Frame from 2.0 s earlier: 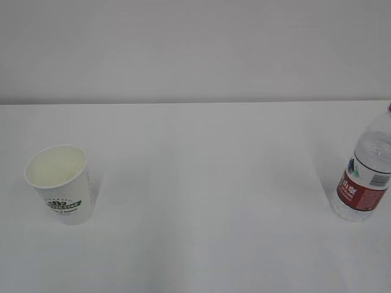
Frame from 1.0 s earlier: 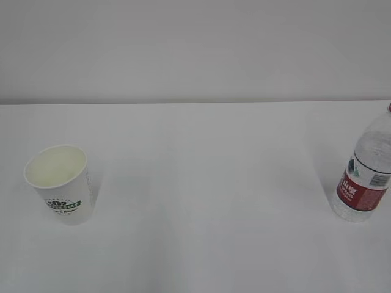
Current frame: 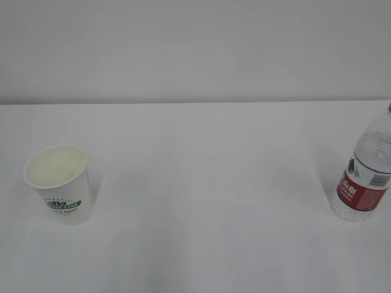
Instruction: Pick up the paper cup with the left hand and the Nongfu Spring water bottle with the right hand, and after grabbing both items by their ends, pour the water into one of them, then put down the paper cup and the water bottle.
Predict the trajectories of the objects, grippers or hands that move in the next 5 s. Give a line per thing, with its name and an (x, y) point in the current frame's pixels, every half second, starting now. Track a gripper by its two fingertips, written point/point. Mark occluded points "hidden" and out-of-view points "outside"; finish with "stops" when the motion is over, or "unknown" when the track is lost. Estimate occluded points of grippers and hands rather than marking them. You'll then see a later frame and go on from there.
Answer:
robot's right gripper: outside outside outside outside outside outside outside outside outside (373, 169)/outside (377, 183)/outside

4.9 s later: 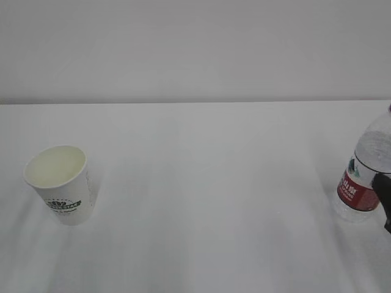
clear water bottle with red label: (367, 169) (367, 169) (367, 169) (367, 169) (368, 168) (368, 166) (366, 156) (364, 150) (363, 148) stops
robot's left gripper: outside outside/(13, 175) (13, 205)/(36, 209) (17, 210)/(40, 215) (20, 211)/(44, 216) (16, 210)/(48, 217) stops
robot's right gripper: (379, 182)/outside (365, 207)/outside (365, 206)/outside (361, 197)/outside (350, 204)/(387, 202) (344, 192)/(379, 191) (338, 176)/(376, 176) (336, 157)/(375, 158) (332, 145)/(371, 146) (336, 146)/(366, 146) (338, 145)/(365, 146)

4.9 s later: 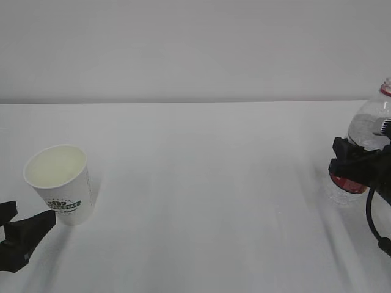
white paper cup: (61, 184) (61, 184) (61, 184) (61, 184) (61, 184) (62, 183) (62, 182) (63, 181) (65, 178) (69, 174) (72, 173)
clear water bottle with red label: (363, 145) (363, 145) (364, 146) (373, 134) (378, 125) stops
robot's left gripper: (16, 209)/(49, 216) (17, 209)/(48, 216) (20, 210)/(48, 217) (21, 210)/(48, 217) (19, 211)/(46, 217) (31, 220)/(64, 228) (44, 209)/(77, 218) (47, 194)/(81, 202) (53, 193)/(86, 200) (62, 185)/(93, 192) (68, 191)/(99, 198)
robot's right gripper: (338, 145)/(365, 146) (338, 145)/(365, 146) (339, 146)/(367, 146) (347, 135)/(376, 133) (354, 119)/(384, 117) stops

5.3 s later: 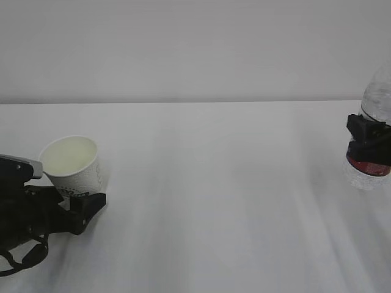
white paper cup: (74, 173) (76, 173) (77, 173) (77, 172) (78, 172) (79, 172) (80, 172) (93, 166) (105, 161) (125, 150) (167, 147)
robot's left gripper: (69, 192)/(100, 199) (72, 190)/(102, 198) (72, 188)/(102, 197) (73, 187)/(103, 197) (75, 176)/(105, 185) (76, 173)/(106, 182) (80, 174)/(104, 182) (91, 178)/(112, 188) (111, 161)/(130, 173) (130, 152)/(147, 165) (180, 141)/(196, 159)

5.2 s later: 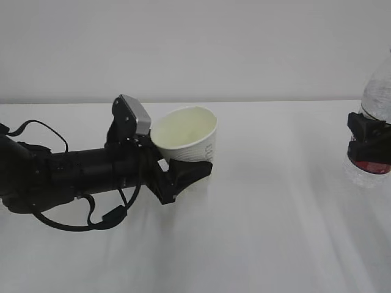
white paper cup: (186, 146) (209, 165) (232, 184) (246, 191) (257, 195) (269, 200) (284, 207) (291, 211) (295, 215) (302, 211) (309, 204)
clear water bottle with red label: (378, 124) (382, 126) (387, 129) (389, 149) (390, 174) (390, 189) (390, 196) hidden hidden hidden (390, 107)
robot's left gripper: (191, 147)/(207, 166) (219, 162)/(235, 185) (234, 181)/(251, 208) (254, 184)/(271, 213) (261, 190)/(279, 220) (261, 194)/(278, 223) (280, 204)/(298, 236) (285, 210)/(304, 243) (288, 211)/(307, 244) (297, 219)/(316, 254) (302, 203)/(321, 237)
robot's right gripper: (354, 119)/(384, 114) (355, 119)/(385, 114) (367, 117)/outside (379, 130)/outside outside outside outside outside outside outside outside

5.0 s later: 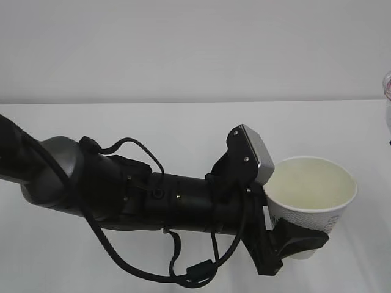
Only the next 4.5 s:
white paper cup: (309, 204) (311, 201) (312, 201) (314, 203) (316, 206) stops
clear water bottle with red label: (390, 107) (390, 107) (390, 107) (389, 116) (387, 125) (385, 130) (383, 133) (381, 135) stops
robot's left gripper: (302, 203)/(321, 237) (304, 199)/(324, 233) (304, 200)/(324, 233) (309, 204)/(329, 239) stops

